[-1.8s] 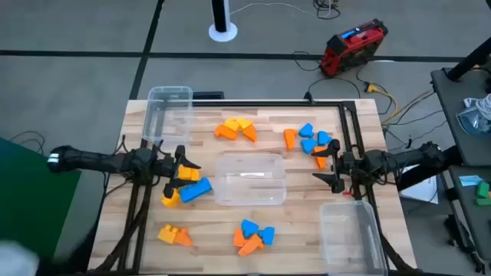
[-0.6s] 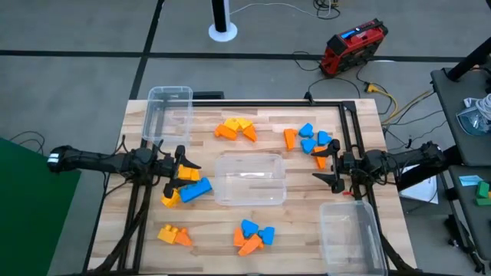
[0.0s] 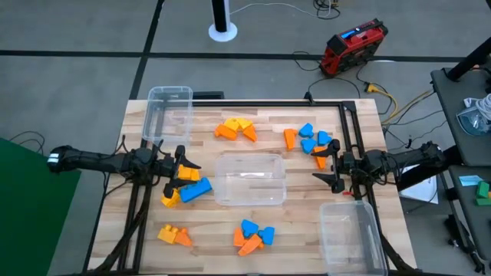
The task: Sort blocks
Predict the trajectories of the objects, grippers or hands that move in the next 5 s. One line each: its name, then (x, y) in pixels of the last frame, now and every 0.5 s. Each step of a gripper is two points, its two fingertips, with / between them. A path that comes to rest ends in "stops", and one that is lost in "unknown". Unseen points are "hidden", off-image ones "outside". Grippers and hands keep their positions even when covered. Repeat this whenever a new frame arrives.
left gripper: (201, 168)/(197, 182) (201, 168)/(197, 182) (194, 149)/(195, 160) (186, 130)/(192, 138) (189, 116)/(197, 122) (208, 109)/(213, 116) (222, 103)/(224, 110) (217, 98)/(219, 102) (212, 94)/(214, 98) (209, 91)/(211, 94) (209, 90)/(211, 93)
right gripper: (311, 154)/(312, 174) (326, 123)/(325, 141) (322, 114)/(316, 127) (318, 104)/(307, 114) (312, 98)/(297, 106) (302, 96)/(285, 106) (295, 96)/(276, 107) (296, 100)/(277, 110) (300, 105)/(278, 114) (300, 113)/(279, 121) (300, 122)/(279, 130)

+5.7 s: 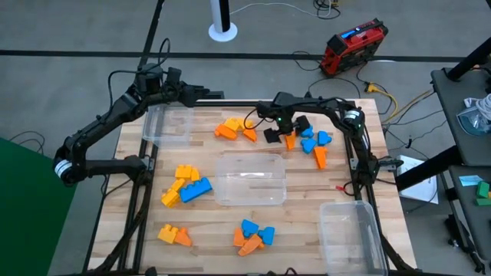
orange wedge block: (289, 138) (288, 139) (284, 140) (276, 141) (266, 142) (256, 147) (249, 169) (242, 191) (241, 195) stops
left gripper: (209, 90)/(210, 92) (209, 90)/(210, 92) (209, 90)/(210, 92) (208, 88)/(210, 91) (208, 86)/(210, 89) (207, 85)/(210, 88) (206, 85)/(209, 89) (206, 86)/(209, 90) (202, 103)/(206, 105) (178, 135)/(182, 154) (171, 155)/(172, 175)
right gripper: (300, 134)/(280, 143) (294, 135)/(281, 140) (290, 137)/(279, 141) (281, 138)/(273, 144) (269, 138)/(267, 147) (260, 137)/(263, 150) (264, 135)/(265, 149) (268, 132)/(267, 148) (280, 109)/(274, 125) (286, 96)/(277, 112) (287, 94)/(278, 110)

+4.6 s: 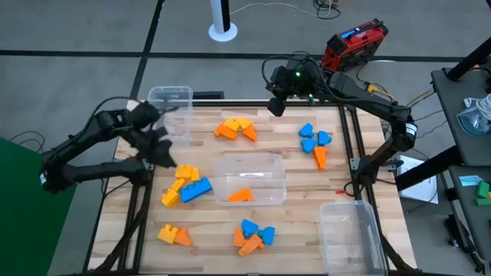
yellow block: (170, 198) hidden hidden hidden hidden hidden hidden hidden (163, 120) (172, 107) (173, 111)
left gripper: (172, 143)/(176, 166) (171, 158)/(171, 178) (171, 174)/(166, 190) (171, 187)/(162, 201) (174, 189)/(164, 203) (175, 192)/(165, 204) (173, 192)/(165, 202) (170, 176)/(163, 186) (162, 114)/(163, 126) (170, 102)/(173, 111) (169, 104)/(175, 112)

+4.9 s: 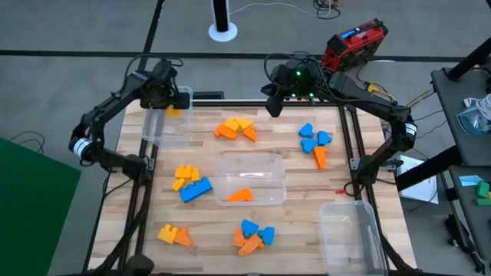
left gripper: (170, 104)/(174, 113) (166, 102)/(180, 108) (161, 99)/(176, 105) (160, 98)/(176, 104) (160, 98)/(176, 104) (159, 96)/(176, 102) (157, 93)/(176, 98) (156, 90)/(176, 94) stops
right gripper: (280, 94)/(276, 110) (280, 93)/(275, 110) (288, 83)/(275, 94) (309, 75)/(291, 76) (306, 79)/(289, 82) (303, 89)/(286, 96) (313, 99)/(293, 103) (322, 109)/(299, 111) (321, 119)/(298, 122) (316, 125)/(294, 130) (315, 124)/(293, 132)

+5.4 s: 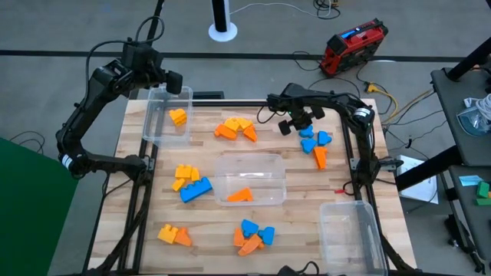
left gripper: (155, 87)/(176, 94) (155, 87)/(176, 94) (156, 85)/(177, 91) (156, 84)/(177, 90) (156, 84)/(177, 90) (168, 77)/(188, 82) (179, 69)/(198, 74) stops
right gripper: (314, 123)/(293, 133) (312, 123)/(292, 132) (314, 127)/(295, 135) (314, 128)/(295, 136) (315, 125)/(295, 133) (320, 108)/(298, 110) (325, 91)/(302, 87) (318, 127)/(295, 127) (313, 136)/(294, 126) (307, 136)/(296, 123) (307, 135)/(298, 124)

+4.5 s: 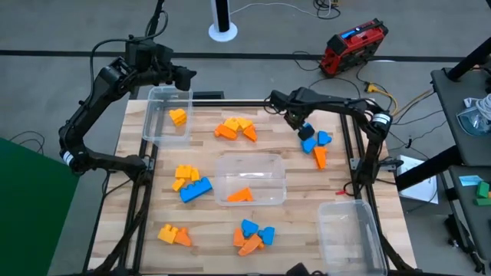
small blue block: (306, 131) hidden hidden hidden (295, 126) stops
left gripper: (177, 68)/(196, 73) (177, 68)/(196, 73) (177, 68)/(196, 72) (177, 67)/(196, 72) (177, 67)/(196, 72) (178, 67)/(196, 71) (180, 65)/(196, 70) (185, 63)/(197, 68) (186, 62)/(197, 67) (186, 59)/(196, 65) (185, 57)/(196, 64)
right gripper: (307, 136)/(296, 123) (307, 135)/(298, 124) (307, 135)/(300, 125) (306, 134)/(299, 125) (305, 131)/(292, 121) (310, 119)/(290, 117) (308, 103)/(290, 115) (307, 109)/(288, 122) (306, 115)/(286, 126) (304, 119)/(286, 128) (303, 120)/(285, 127)

